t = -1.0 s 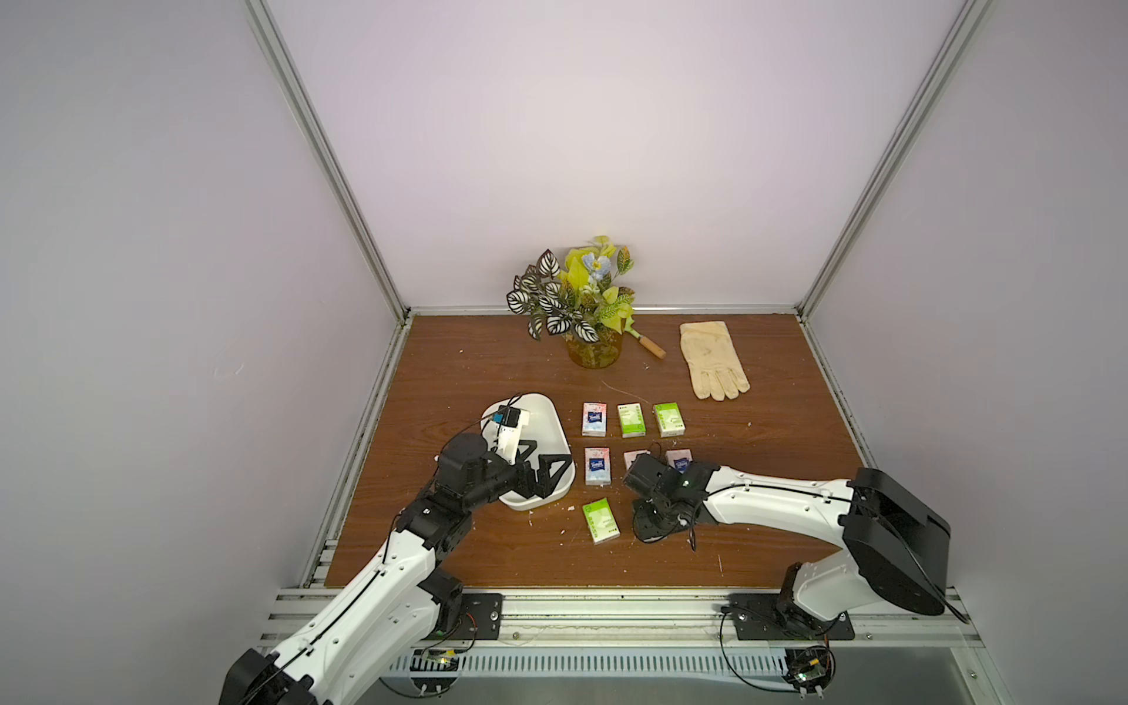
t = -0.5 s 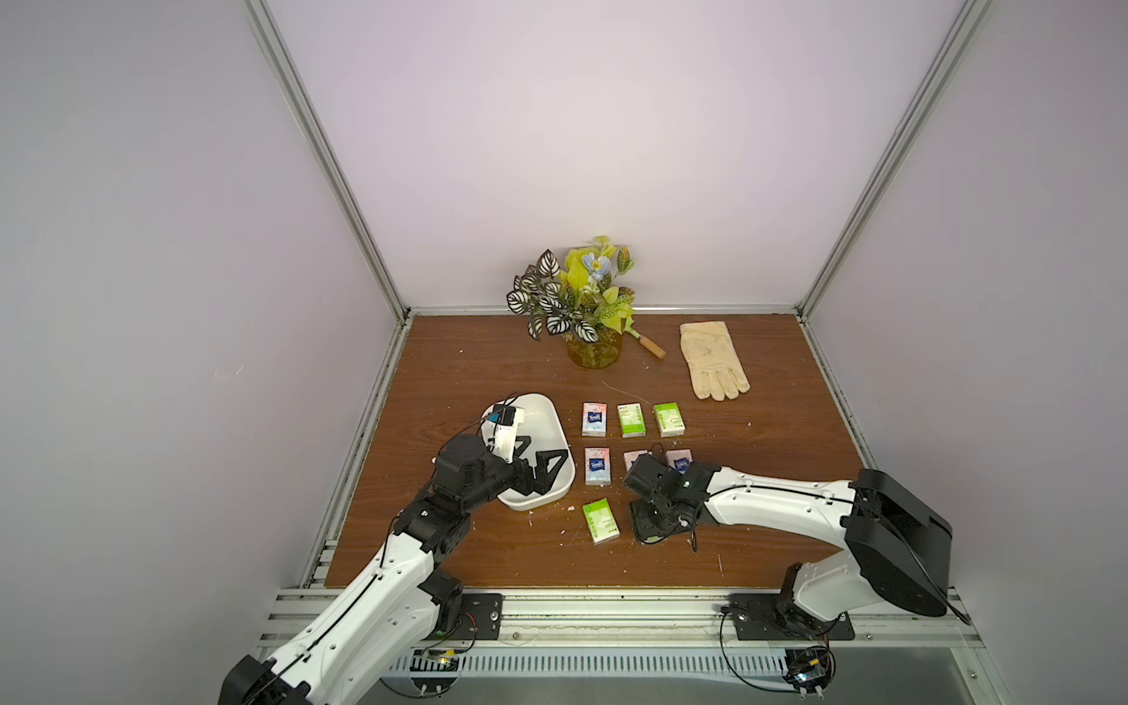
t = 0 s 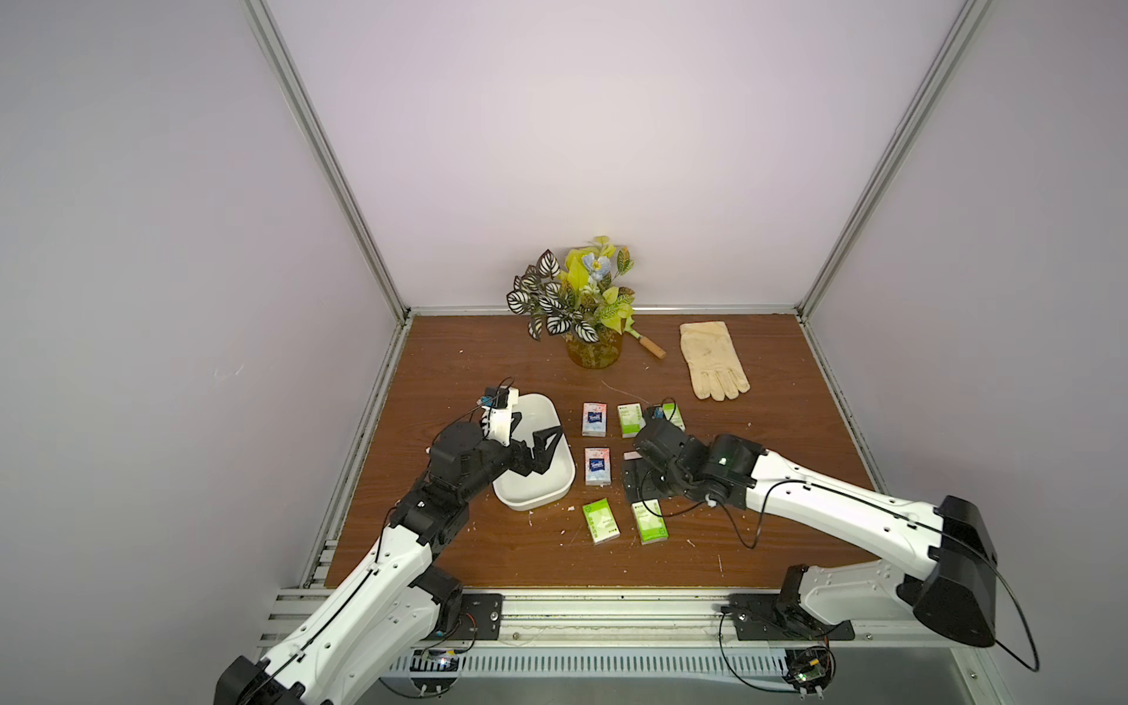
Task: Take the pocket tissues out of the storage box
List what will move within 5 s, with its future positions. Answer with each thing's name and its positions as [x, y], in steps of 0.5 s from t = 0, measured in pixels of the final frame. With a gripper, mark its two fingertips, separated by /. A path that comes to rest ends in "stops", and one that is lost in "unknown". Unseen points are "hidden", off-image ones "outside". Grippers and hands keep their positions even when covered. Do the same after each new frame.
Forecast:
robot's left gripper: [525, 416]/[562, 429] [497, 390]/[538, 396] [464, 388]/[511, 385] [450, 389]/[498, 383] [447, 392]/[494, 385] [445, 394]/[491, 385] [438, 397]/[485, 387] [401, 418]/[448, 399] [401, 420]/[448, 405] [414, 429]/[461, 420] [421, 419]/[468, 414]
robot's right gripper: [623, 479]/[667, 471] [671, 411]/[718, 410] [729, 398]/[776, 404] [761, 411]/[808, 421] [754, 426]/[799, 433] [739, 407]/[781, 406] [726, 414]/[767, 412] stops

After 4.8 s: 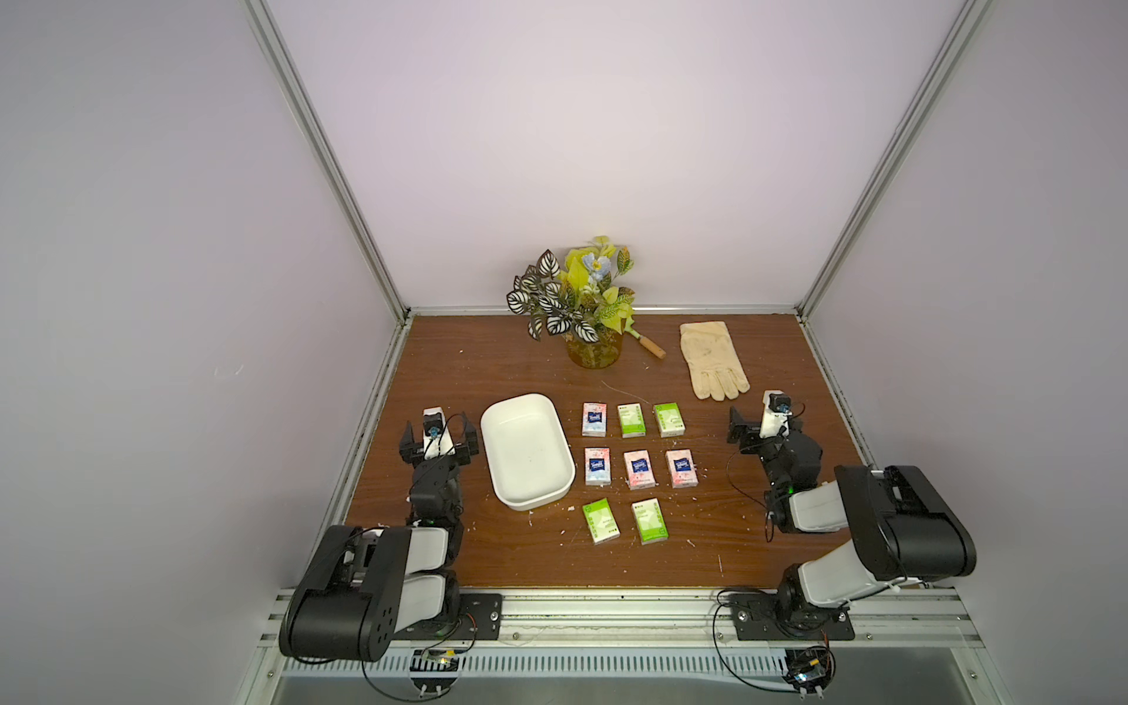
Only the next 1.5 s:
robot's left gripper: [415, 421]/[463, 414] [425, 417]/[472, 414] [438, 424]/[482, 422] [433, 407]/[477, 402]

